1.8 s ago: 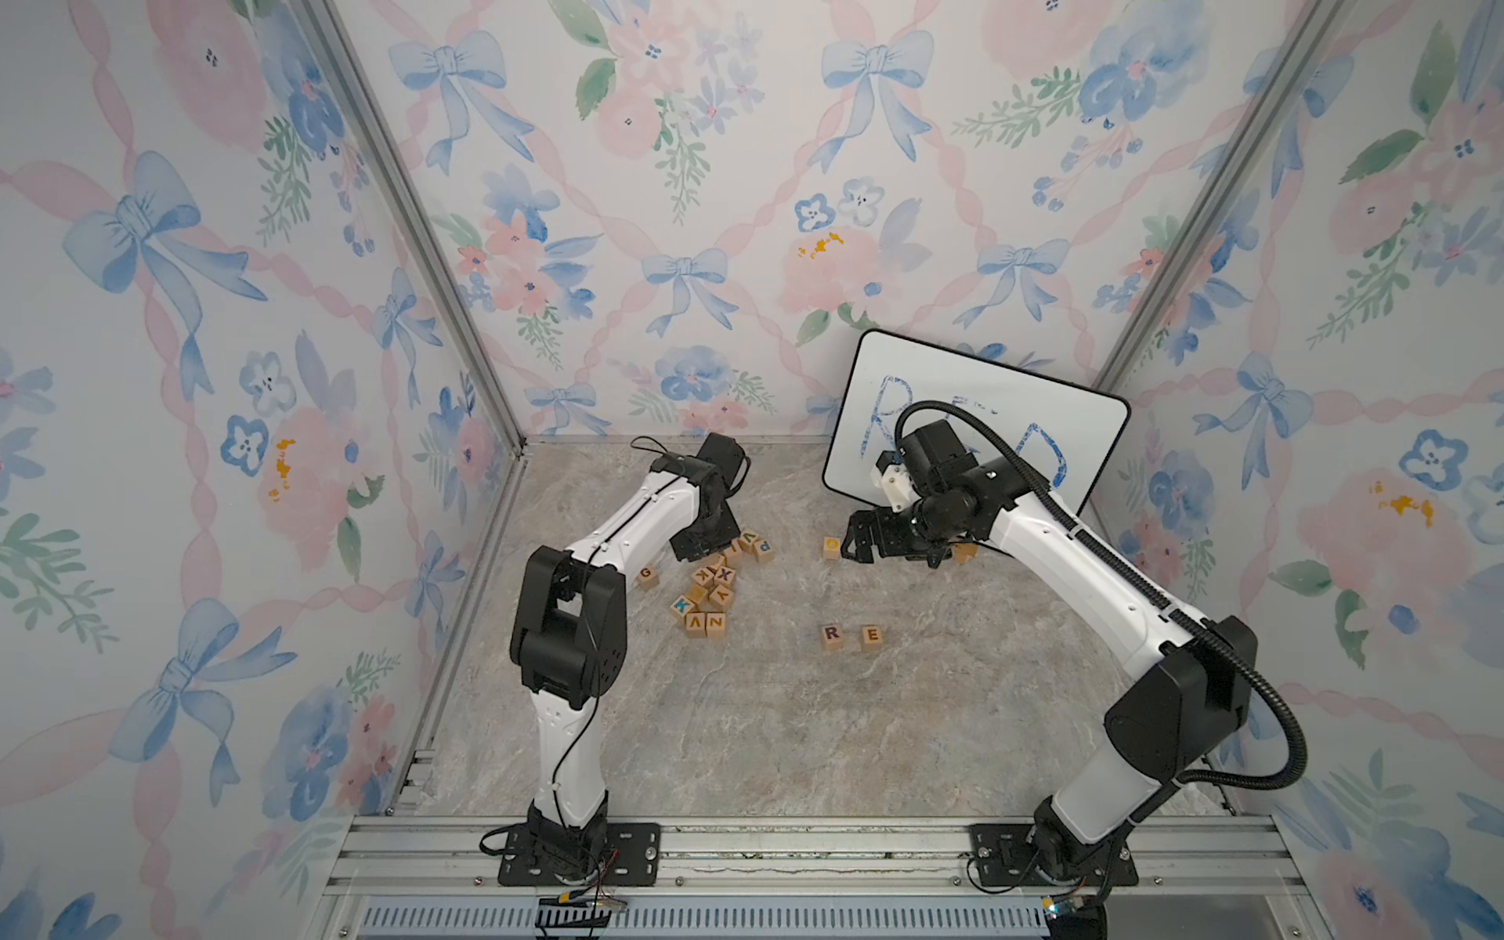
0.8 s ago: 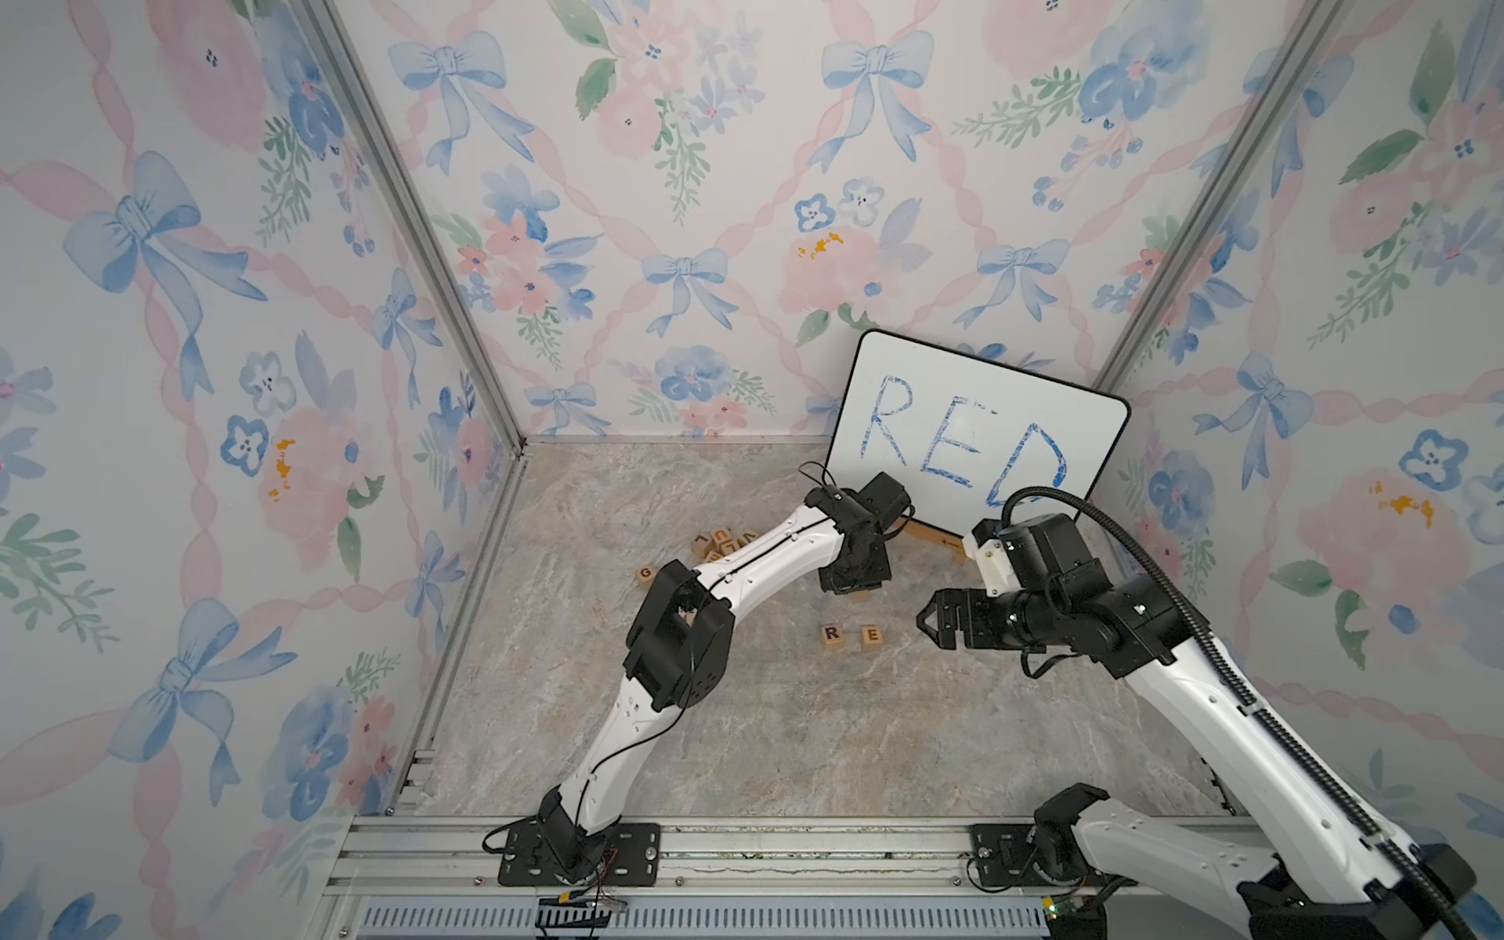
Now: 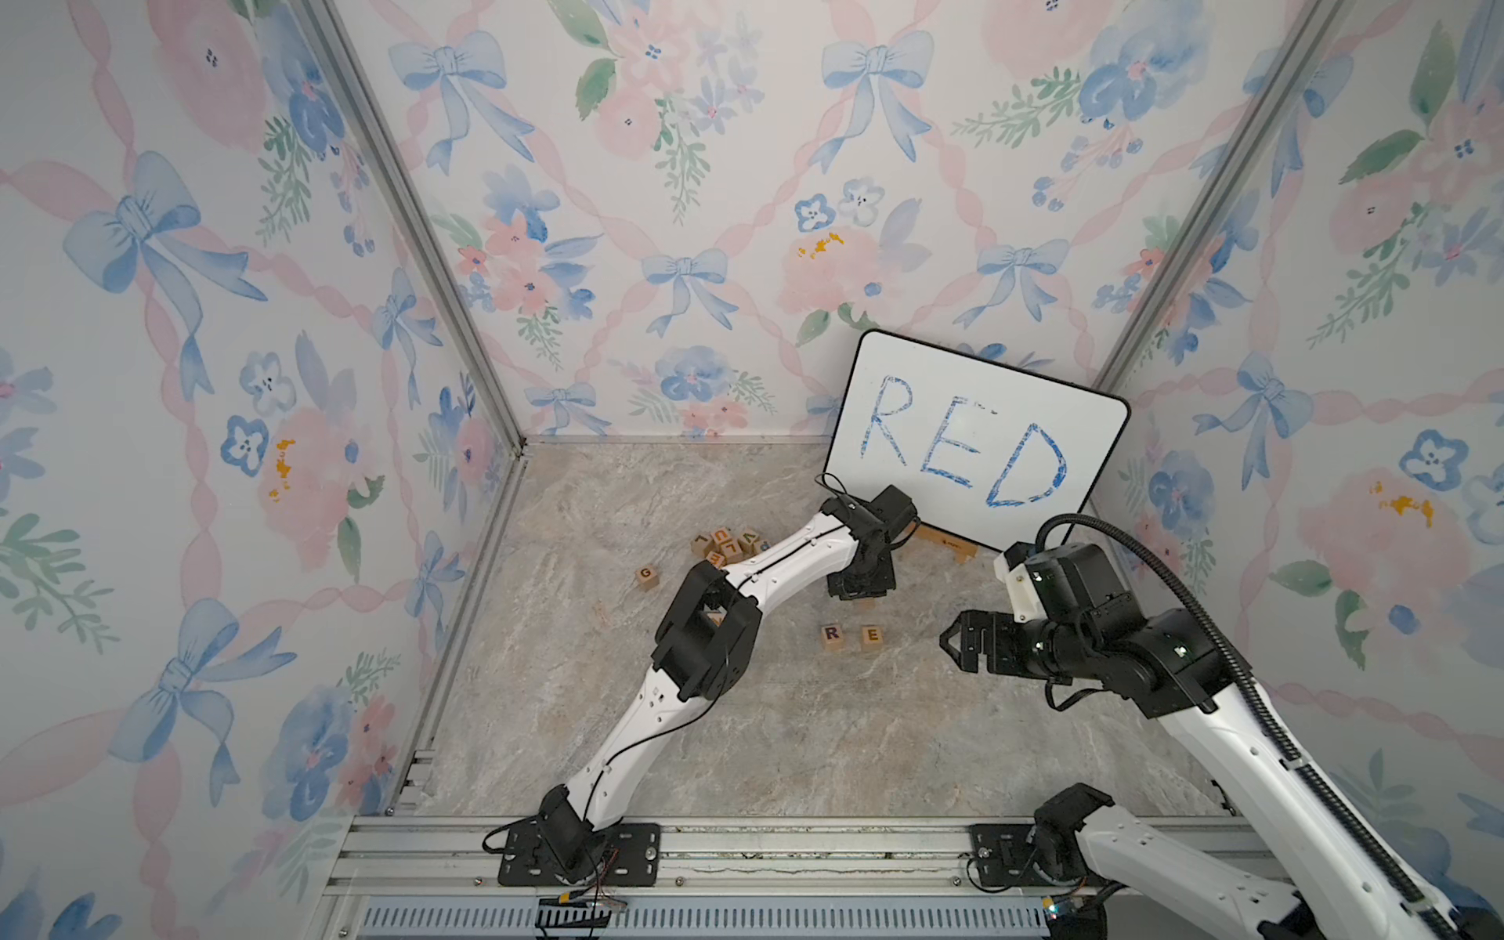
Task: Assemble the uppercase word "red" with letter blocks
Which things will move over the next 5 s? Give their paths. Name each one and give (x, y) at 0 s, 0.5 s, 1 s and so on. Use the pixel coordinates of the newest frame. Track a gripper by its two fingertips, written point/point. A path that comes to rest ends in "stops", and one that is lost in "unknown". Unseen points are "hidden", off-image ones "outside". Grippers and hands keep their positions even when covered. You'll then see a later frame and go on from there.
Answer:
robot's left gripper: (857, 596)/(874, 594) (833, 592)/(879, 586) (807, 593)/(853, 588) (806, 614)/(843, 611) (811, 638)/(844, 636) (816, 641)/(841, 638) (816, 633)/(848, 629) (775, 602)/(820, 590) (734, 607)/(794, 591) (719, 610)/(779, 595) (719, 614)/(778, 599)
robot's right gripper: (944, 640)/(1006, 648) (942, 640)/(1005, 648) (934, 634)/(996, 640) (925, 638)/(987, 641) (925, 638)/(986, 640) (925, 640)/(987, 641) (917, 629)/(978, 632) (895, 612)/(954, 618) (863, 597)/(920, 599) (847, 596)/(882, 594) (850, 601)/(866, 600)

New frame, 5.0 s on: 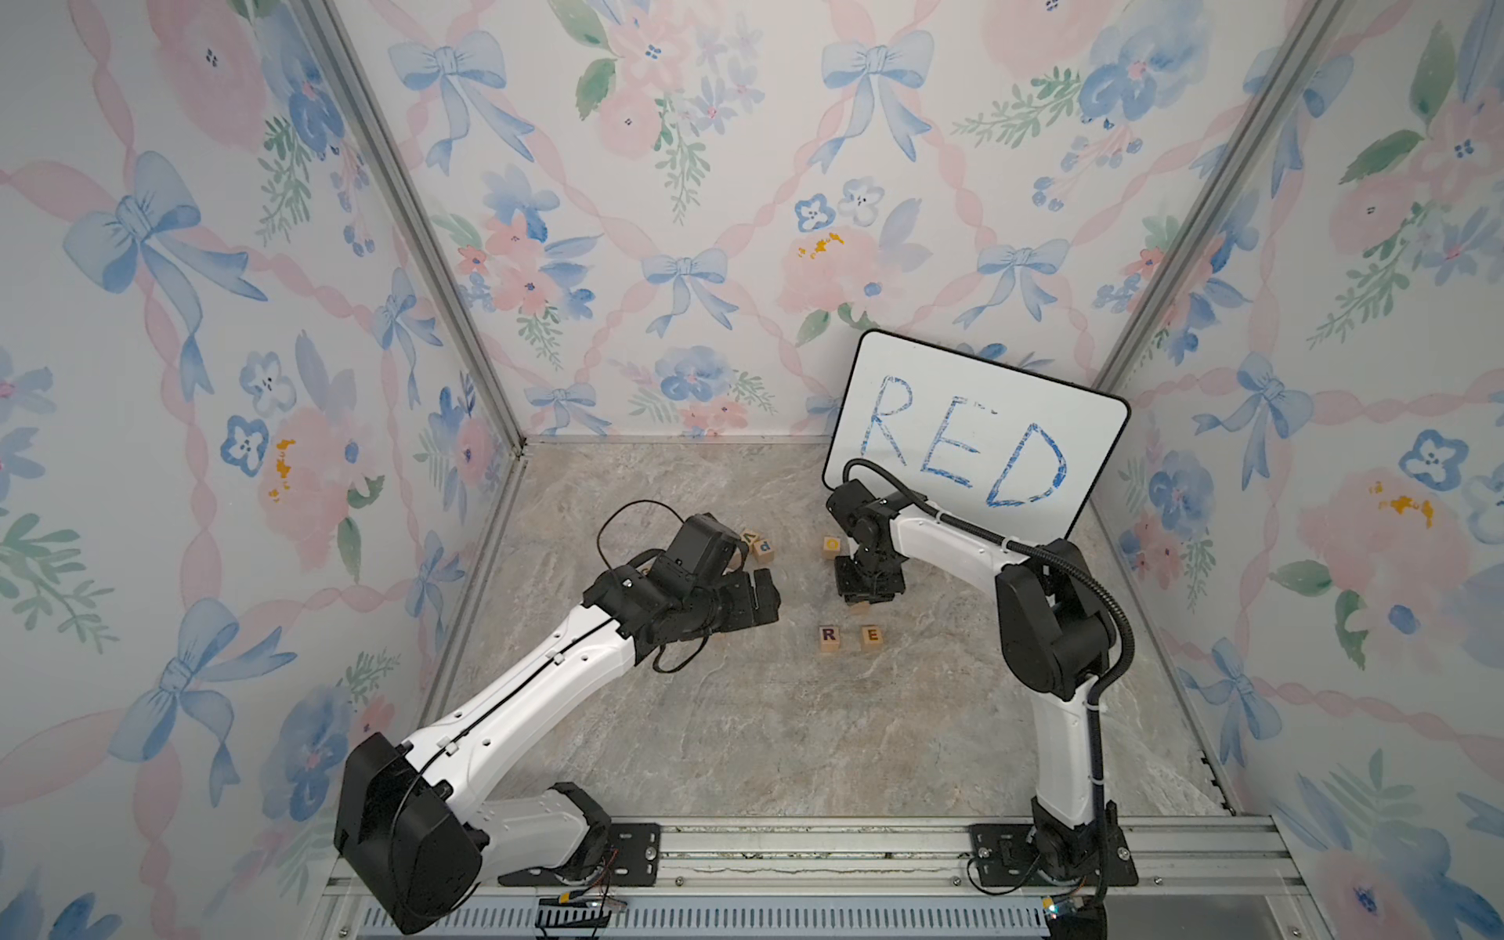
wooden letter D block: (860, 599) (862, 597) (898, 597) (918, 621) stops
robot's left gripper: (719, 614)/(778, 599) (727, 611)/(785, 597) (768, 604)/(826, 597) (806, 611)/(864, 610) (814, 612)/(872, 612) (815, 612)/(872, 612) (815, 612)/(872, 612) (779, 591)/(836, 591) (697, 570)/(755, 567) (610, 581)/(669, 569) (557, 596)/(616, 576)
robot's right gripper: (849, 601)/(868, 601) (853, 600)/(868, 599) (886, 594)/(902, 594) (909, 627)/(925, 627) (911, 629)/(927, 630) (912, 633)/(928, 633) (904, 635)/(938, 635) (894, 585)/(951, 588) (932, 546)/(989, 556) (952, 555)/(1009, 562) (969, 561)/(1026, 565)

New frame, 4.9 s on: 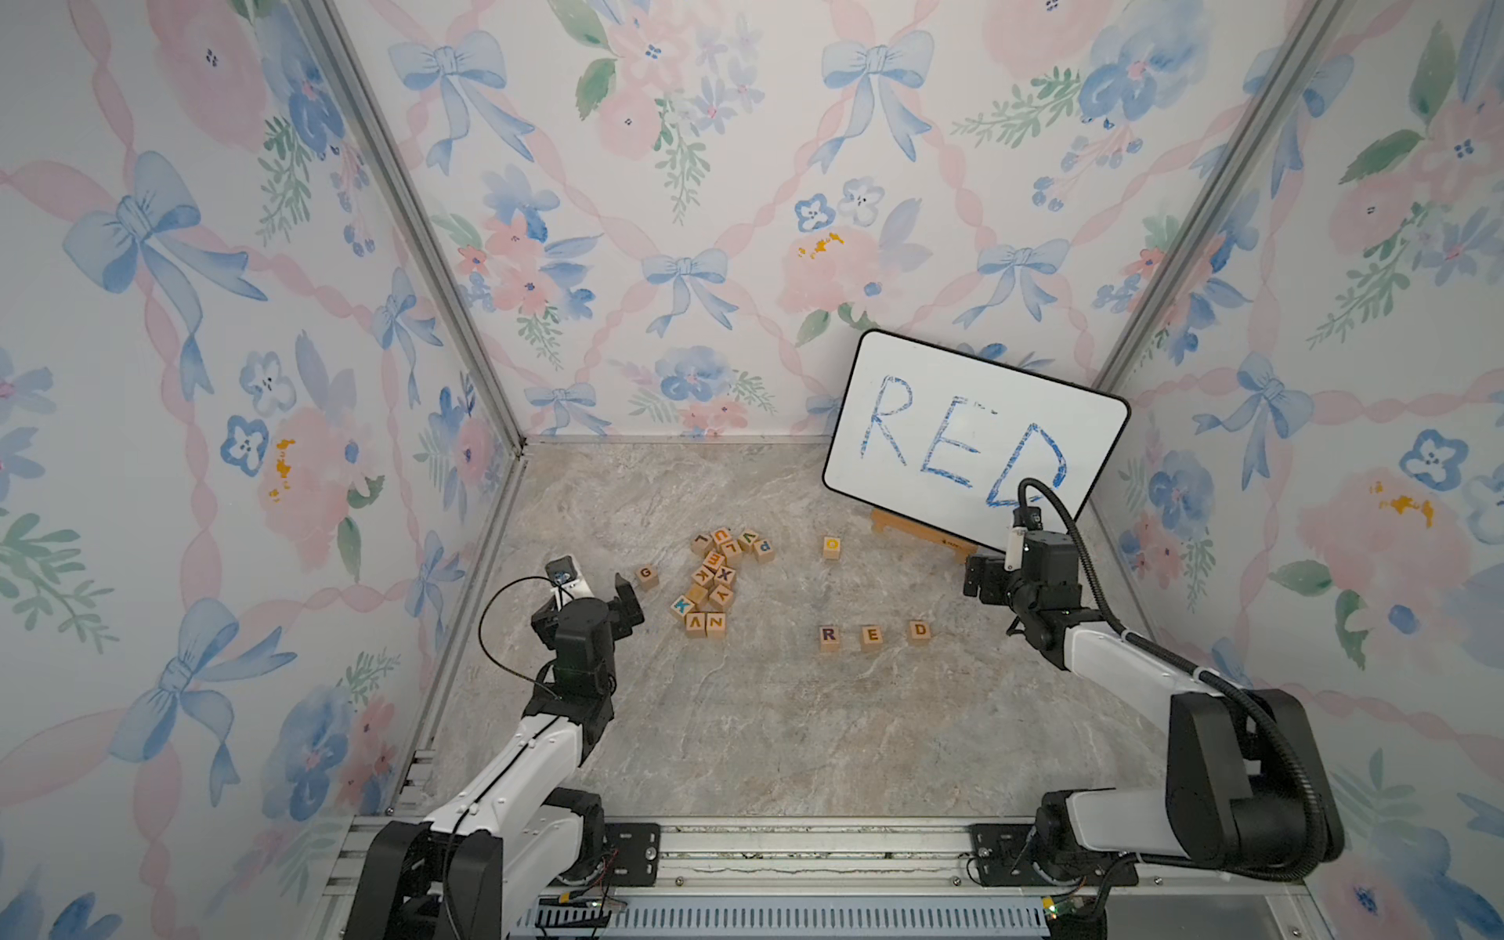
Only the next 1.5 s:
robot's left gripper: (559, 597)/(618, 577) (567, 582)/(625, 567) (577, 572)/(636, 564) (577, 571)/(637, 563)

